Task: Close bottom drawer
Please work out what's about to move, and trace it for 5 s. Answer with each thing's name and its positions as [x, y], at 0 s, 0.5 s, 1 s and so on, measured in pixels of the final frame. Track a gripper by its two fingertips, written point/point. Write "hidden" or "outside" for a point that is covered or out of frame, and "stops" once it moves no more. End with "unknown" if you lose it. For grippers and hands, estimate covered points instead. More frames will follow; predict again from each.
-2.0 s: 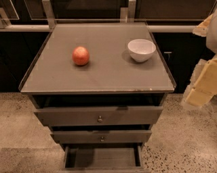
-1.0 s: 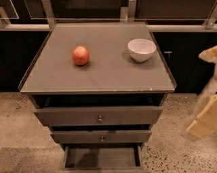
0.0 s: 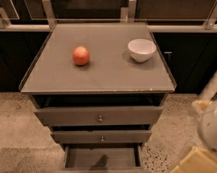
robot gripper with yellow fingers: [169, 172]/[193, 104] [171, 172]/[192, 116] [166, 172]/[190, 116] [148, 172]/[175, 133] [144, 172]/[167, 154] [142, 172]/[166, 154] [140, 171]/[165, 153] [141, 159]/[153, 152] [143, 153]/[150, 151] [147, 153]/[152, 152] [152, 152]/[155, 153]

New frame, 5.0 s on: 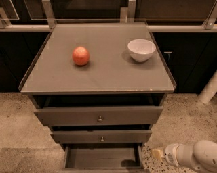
robot gripper with yellow fingers: [152, 152]/[155, 153] [146, 162]/[148, 162] [141, 166]/[144, 167] [138, 169]/[140, 170] [135, 172]/[137, 172] [133, 172]/[135, 172] [131, 172]/[133, 172] [129, 171]/[131, 171] [127, 168]/[129, 169] [126, 166]/[128, 167] [125, 166]/[127, 167]

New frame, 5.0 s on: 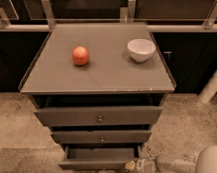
gray wooden bottom drawer: [103, 156] [103, 155] [103, 154] [103, 153] [103, 152] [103, 151] stops
robot gripper with yellow fingers: [125, 166]/[127, 167] [124, 163]/[126, 164] [124, 161]/[126, 162] [125, 158]/[127, 159] [125, 154]/[127, 155] [126, 151]/[127, 152] [126, 148]/[127, 150] [132, 152]/[134, 153] [139, 154]/[141, 156] [139, 154]/[141, 156] [139, 152]/[142, 157]

